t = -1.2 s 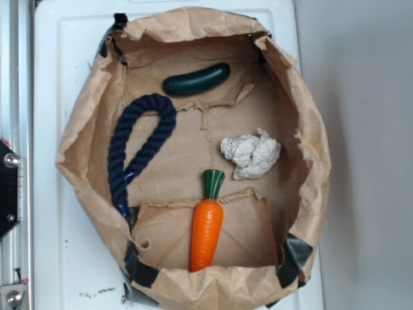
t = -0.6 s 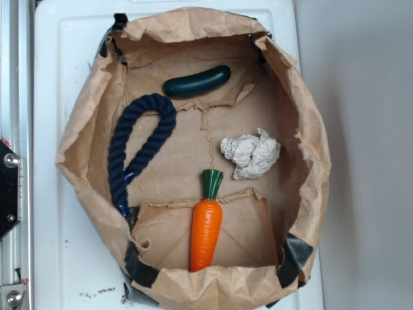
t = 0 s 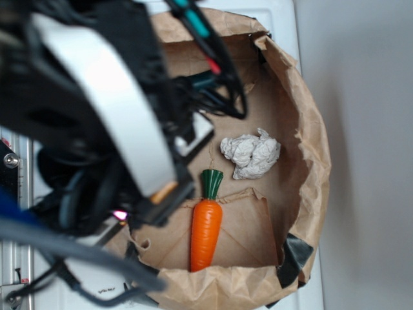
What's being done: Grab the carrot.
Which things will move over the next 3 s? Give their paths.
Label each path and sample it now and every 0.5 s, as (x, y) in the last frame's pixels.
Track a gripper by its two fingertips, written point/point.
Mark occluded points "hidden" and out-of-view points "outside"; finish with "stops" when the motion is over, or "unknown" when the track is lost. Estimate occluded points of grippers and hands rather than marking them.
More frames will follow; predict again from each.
orange toy carrot: (207, 224) (207, 224) (207, 224) (207, 224) (211, 228) (215, 232) (218, 235)
black robot gripper: (205, 129)/(106, 231) (235, 141)/(168, 196) (233, 169)/(174, 215) (231, 196)/(180, 234) (233, 209)/(187, 238) (234, 217)/(194, 238) (236, 223)/(199, 238)

